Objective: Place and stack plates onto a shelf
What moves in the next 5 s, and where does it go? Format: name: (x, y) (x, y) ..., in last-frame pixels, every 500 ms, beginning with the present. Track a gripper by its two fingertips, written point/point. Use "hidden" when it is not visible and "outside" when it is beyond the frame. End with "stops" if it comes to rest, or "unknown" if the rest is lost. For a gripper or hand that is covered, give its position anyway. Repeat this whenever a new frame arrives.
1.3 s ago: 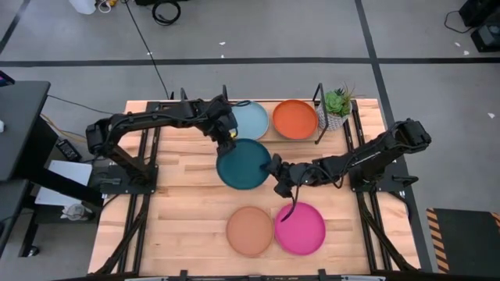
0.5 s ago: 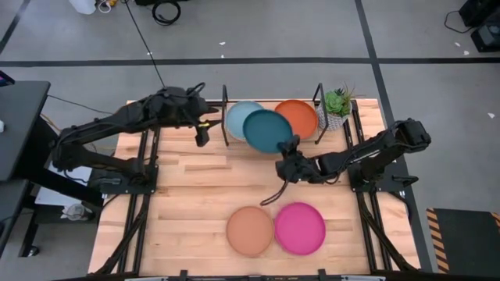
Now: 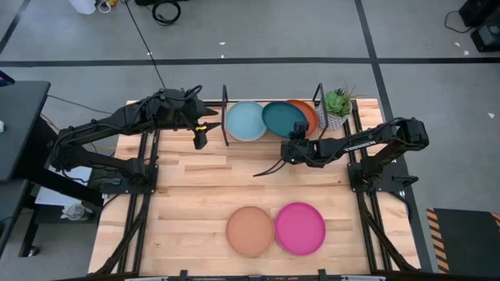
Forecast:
dark teal plate: (284, 119) (288, 120) (292, 121) stops
peach plate: (250, 231) (250, 231) (250, 231) (250, 231) (250, 231) (250, 231) (250, 231) (246, 219) (250, 189) (251, 142) (249, 120)
robot's left gripper: (219, 114)/(221, 124) (218, 115)/(221, 125) (216, 138)/(217, 148) (221, 158)/(221, 168) (220, 179)/(219, 189) (227, 217)/(223, 224) (231, 229)/(225, 235) (230, 231)/(226, 234) (238, 213)/(238, 214) (251, 155)/(251, 156) (252, 135)/(252, 136)
robot's right gripper: (291, 135)/(291, 132) (290, 142)/(292, 134) (285, 150)/(287, 141) (297, 147)/(299, 139) (295, 142)/(297, 133) (291, 146)/(295, 137) (290, 150)/(293, 141) (289, 151)/(292, 142) (290, 150)/(293, 141) (293, 142)/(297, 134) (293, 141)/(298, 133)

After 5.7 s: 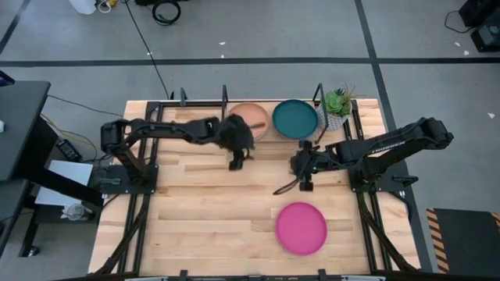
magenta plate: (301, 229) (301, 229) (302, 225) (301, 218) (300, 210) (298, 208) (301, 209) (312, 210) (312, 210) (312, 211) (306, 210)
robot's left gripper: (255, 149)/(254, 158) (239, 170)/(237, 179) (235, 166)/(234, 175) (240, 175)/(237, 184) (250, 190)/(246, 197) (272, 198)/(265, 206) (279, 204)/(272, 208) (274, 201)/(273, 202) (265, 199)/(265, 199) (252, 193)/(252, 193) (260, 196)/(257, 199)
robot's right gripper: (289, 170)/(289, 161) (300, 197)/(299, 189) (303, 207)/(303, 200) (299, 191)/(299, 191) (297, 183)/(298, 182) (300, 179)/(300, 178) (302, 177)/(302, 176) (307, 180)/(308, 179) (323, 188)/(324, 185) (320, 193)/(322, 188) (312, 185)/(312, 185)

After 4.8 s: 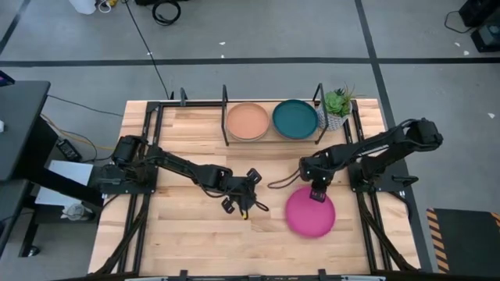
magenta plate: (310, 212) (301, 206) (291, 201) (289, 184) (292, 159) (296, 137) (296, 126) (295, 120) stops
robot's left gripper: (254, 194)/(254, 195) (268, 195)/(262, 201) (278, 196)/(271, 199) (275, 196)/(273, 197) (275, 183)/(274, 184) (283, 143)/(282, 145) (289, 123)/(288, 125) (288, 126)/(285, 135) (286, 123)/(284, 132) (288, 122)/(287, 130) (275, 131)/(273, 137)
robot's right gripper: (316, 192)/(316, 192) (305, 181)/(305, 181) (296, 180)/(296, 179) (292, 179)/(292, 179) (295, 156)/(296, 151) (306, 137)/(308, 131) (306, 141)/(307, 134) (306, 141)/(308, 134) (306, 141)/(308, 134) (304, 142)/(305, 135) (304, 147)/(306, 140)

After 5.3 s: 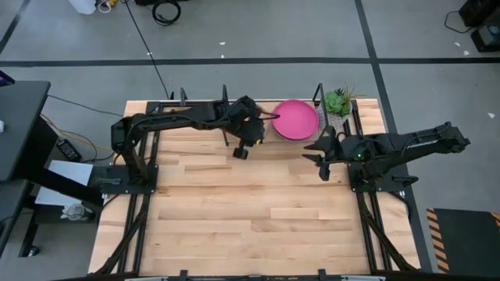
robot's left gripper: (265, 140)/(263, 144) (251, 156)/(250, 159) (223, 151)/(223, 153) (207, 147)/(208, 149) (200, 147)/(201, 149) (199, 153)/(199, 153) stops
robot's right gripper: (302, 155)/(304, 148) (301, 164)/(302, 158) (303, 165)/(303, 159) (304, 165)/(304, 160) (304, 163)/(305, 158) (307, 155)/(308, 149) stops

